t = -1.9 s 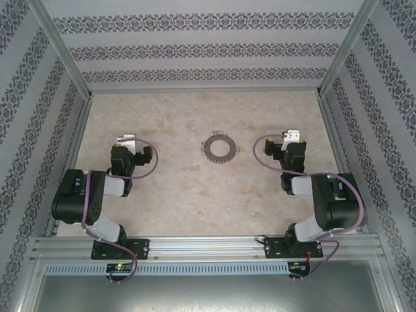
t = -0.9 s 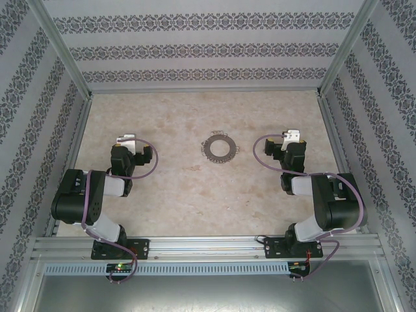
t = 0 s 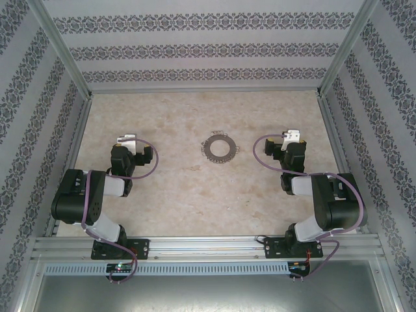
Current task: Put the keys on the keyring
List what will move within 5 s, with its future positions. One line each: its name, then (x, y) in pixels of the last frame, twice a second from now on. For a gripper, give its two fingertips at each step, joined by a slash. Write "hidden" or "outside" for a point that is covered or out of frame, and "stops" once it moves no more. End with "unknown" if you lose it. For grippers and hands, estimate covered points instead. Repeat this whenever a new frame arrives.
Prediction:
metal disc with keyrings: (220, 148) (220, 148) (220, 148) (220, 148) (220, 148) (220, 148) (220, 148) (220, 148) (220, 148) (218, 151) (195, 169)
robot's left gripper: (125, 144)/(147, 145) (126, 144)/(148, 145) (127, 131)/(150, 131) (185, 145)/(204, 150) (211, 149)/(221, 155) (209, 154)/(214, 157) (207, 155)/(210, 157) (206, 156)/(209, 157) (207, 156)/(209, 157) (205, 157)/(205, 157) (199, 153)/(199, 153)
robot's right gripper: (272, 139)/(295, 140) (270, 139)/(293, 140) (268, 134)/(291, 135) (246, 154)/(266, 151) (246, 158)/(265, 157) (246, 157)/(265, 156) (245, 156)/(265, 155) (245, 156)/(265, 154) (245, 155)/(265, 153) (246, 153)/(266, 152) (244, 149)/(262, 144)

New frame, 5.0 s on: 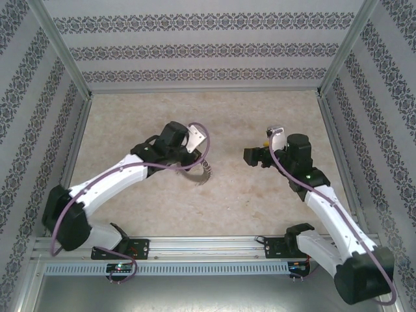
metal disc with keyrings: (195, 169) (210, 173) (205, 181) (205, 186) (209, 183) (206, 184) (206, 183) (209, 181) stops
robot's left gripper: (199, 153)/(199, 153) (205, 164)/(205, 164) (208, 168)/(208, 169) stops
robot's right gripper: (245, 149)/(262, 144) (231, 162)/(236, 155) (219, 181)/(220, 174) (213, 181)/(214, 175) (210, 179)/(210, 174) (210, 175)/(210, 171) (210, 174)/(211, 170) (210, 173)/(210, 172) (210, 172)/(210, 172) (213, 174)/(213, 174) (214, 175)/(216, 167)

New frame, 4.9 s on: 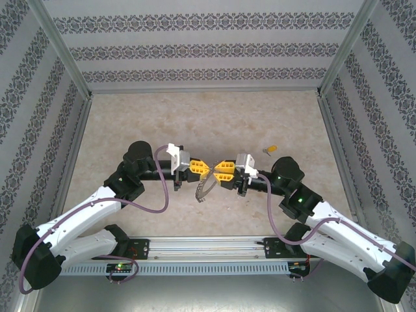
metal disc with keyrings: (209, 183) (214, 190) stops
robot's right gripper: (213, 175)/(215, 169) (215, 179)/(219, 168) (214, 179)/(216, 171) (214, 176)/(214, 175) (217, 177)/(217, 177) (217, 178)/(217, 178) (217, 179)/(217, 178) (216, 179)/(218, 172) (217, 175)/(217, 175) stops

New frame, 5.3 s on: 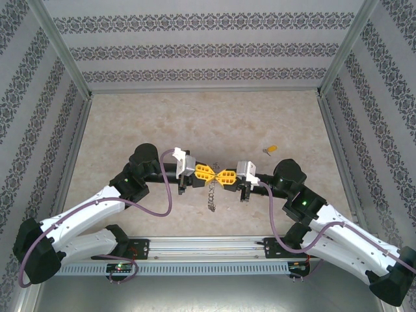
metal disc with keyrings: (213, 187) (214, 187) (214, 188) (214, 189) (211, 179) (210, 184) stops
robot's left gripper: (215, 175)/(215, 177) (215, 175)/(215, 177) (215, 175)/(215, 178) (214, 176)/(214, 176) (211, 166)/(211, 167) (208, 171)/(208, 171) stops
robot's right gripper: (216, 179)/(216, 178) (216, 179)/(216, 178) (217, 180)/(217, 179) (216, 182)/(217, 175) (232, 162)/(244, 147) (264, 142)/(282, 138) (261, 144)/(280, 140) (260, 151)/(279, 146) (260, 151)/(278, 147) (261, 149)/(275, 146) (261, 148)/(272, 145)

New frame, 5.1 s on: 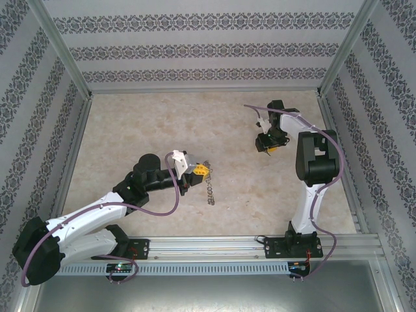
key with yellow tag: (270, 150) (270, 150) (269, 150) (268, 151) (262, 154) (257, 157) (255, 158) stops
robot's right gripper: (261, 149)/(271, 147) (261, 150)/(269, 148) (262, 150)/(267, 148) (262, 150)/(266, 149) (264, 151)/(265, 150) (260, 155)/(262, 154) (255, 155)/(260, 154) stops

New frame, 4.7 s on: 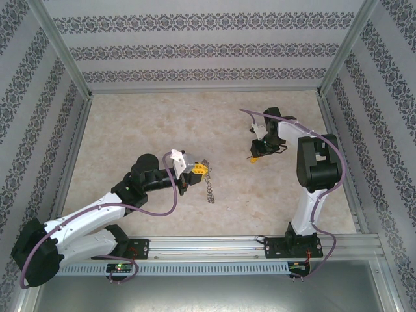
metal disc with keyrings: (209, 181) (208, 180) (208, 180) (203, 184) (204, 190) stops
key with yellow tag: (253, 159) (252, 159) (248, 155) (226, 165) (216, 181) (212, 187) (211, 186) (211, 184) stops
robot's left gripper: (207, 170)/(207, 170) (207, 169)/(207, 170) (207, 169)/(207, 170) (203, 173)/(203, 174) (204, 182)/(205, 182) stops
robot's right gripper: (255, 155)/(258, 154) (255, 155)/(257, 155) (250, 152)/(250, 152) (225, 162)/(226, 162) (213, 187)/(213, 186) (213, 186)/(213, 185) (212, 184)/(212, 184) (212, 182)/(212, 182) stops

